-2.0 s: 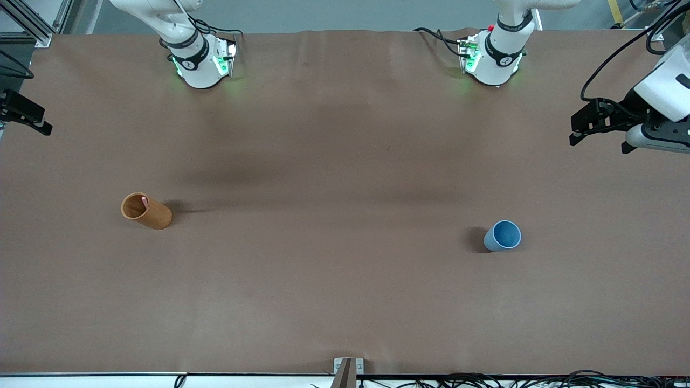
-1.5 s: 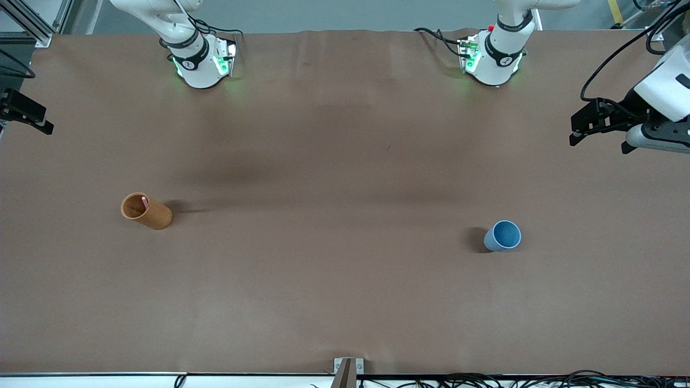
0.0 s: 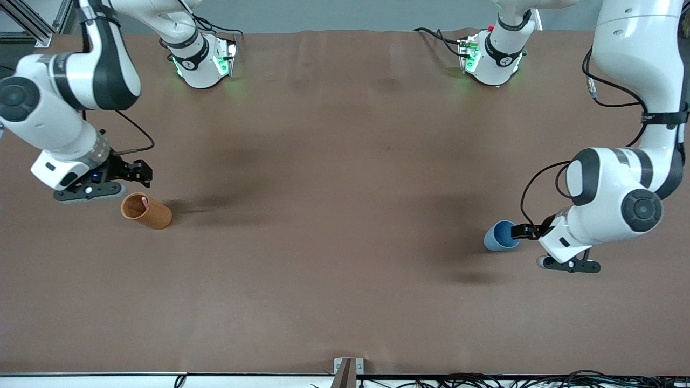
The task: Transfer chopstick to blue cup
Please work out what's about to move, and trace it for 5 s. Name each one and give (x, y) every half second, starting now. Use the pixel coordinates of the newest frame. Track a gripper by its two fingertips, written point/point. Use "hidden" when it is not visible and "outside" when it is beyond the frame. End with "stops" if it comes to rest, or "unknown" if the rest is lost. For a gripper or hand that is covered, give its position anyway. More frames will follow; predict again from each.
blue cup: (502, 236) (500, 238) (497, 239) (461, 227) (418, 213) (375, 199) stops
robot's left gripper: (515, 237)/(547, 240) (507, 239)/(536, 241) (505, 242)/(512, 242) (497, 244)/(499, 244) (403, 209)/(404, 209) (378, 195)/(380, 194) (380, 197)/(382, 197) (379, 198)/(383, 197) (386, 205)/(413, 200) (488, 196)/(529, 195) (552, 139)/(600, 145)
robot's right gripper: (113, 188)/(145, 184) (126, 195)/(149, 191) (132, 198)/(152, 194) (137, 201)/(151, 197) (138, 201)/(146, 199) (137, 202)/(145, 200) (136, 203)/(145, 201) (137, 204)/(147, 202) (140, 208)/(149, 206) (135, 207)/(139, 207) (107, 194)/(112, 193)

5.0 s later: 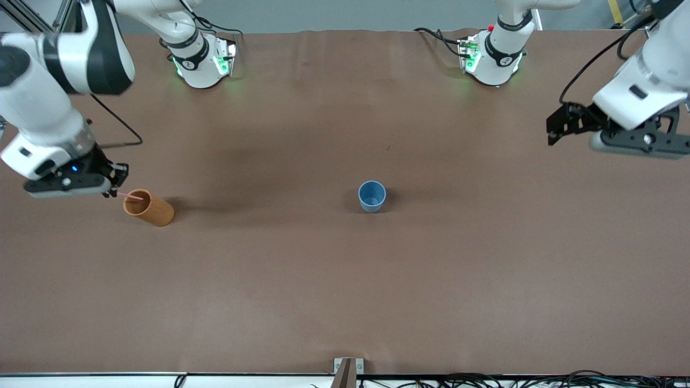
pink chopstick: (135, 198) (220, 181) (306, 165) (350, 169) (368, 173) (368, 179) (359, 184) stops
robot's right gripper: (108, 195)/(113, 195) (154, 172)/(158, 172) (282, 150)/(286, 150) (352, 155)/(355, 156) (357, 160)/(360, 161) (360, 163)/(364, 164) (357, 165)/(370, 169) (334, 175)/(363, 186) (236, 169)/(273, 184) (101, 156)/(140, 168) (27, 142)/(68, 150)

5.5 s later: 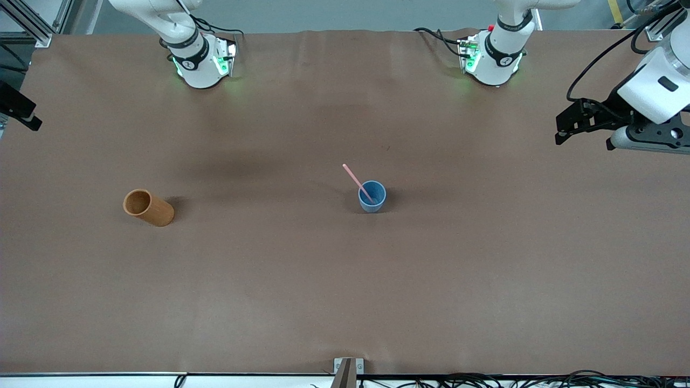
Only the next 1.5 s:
robot's right gripper: outside/(38, 127) (1, 119)/(50, 122) (3, 122)/(52, 124) (10, 123)/(58, 124)

